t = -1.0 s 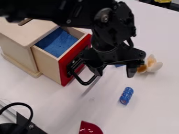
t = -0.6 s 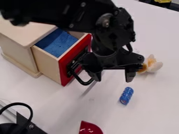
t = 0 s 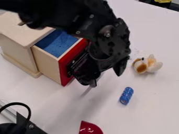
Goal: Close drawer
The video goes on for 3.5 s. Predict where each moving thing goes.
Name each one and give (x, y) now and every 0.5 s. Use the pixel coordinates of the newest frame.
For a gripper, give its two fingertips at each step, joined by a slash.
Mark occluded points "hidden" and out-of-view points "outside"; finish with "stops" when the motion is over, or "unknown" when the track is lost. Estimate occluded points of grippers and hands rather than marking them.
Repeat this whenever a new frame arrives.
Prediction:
wooden drawer with red front and black handle: (65, 56) (65, 56) (65, 56) (65, 56) (56, 51) (46, 47) (44, 47) (45, 47)
black robot gripper: (93, 86)/(119, 76) (88, 81)/(107, 62) (90, 71)/(103, 52) (82, 70)/(93, 53) (70, 63)/(81, 48) (56, 59)/(67, 43) (54, 57)/(65, 42) (64, 55)/(74, 39)

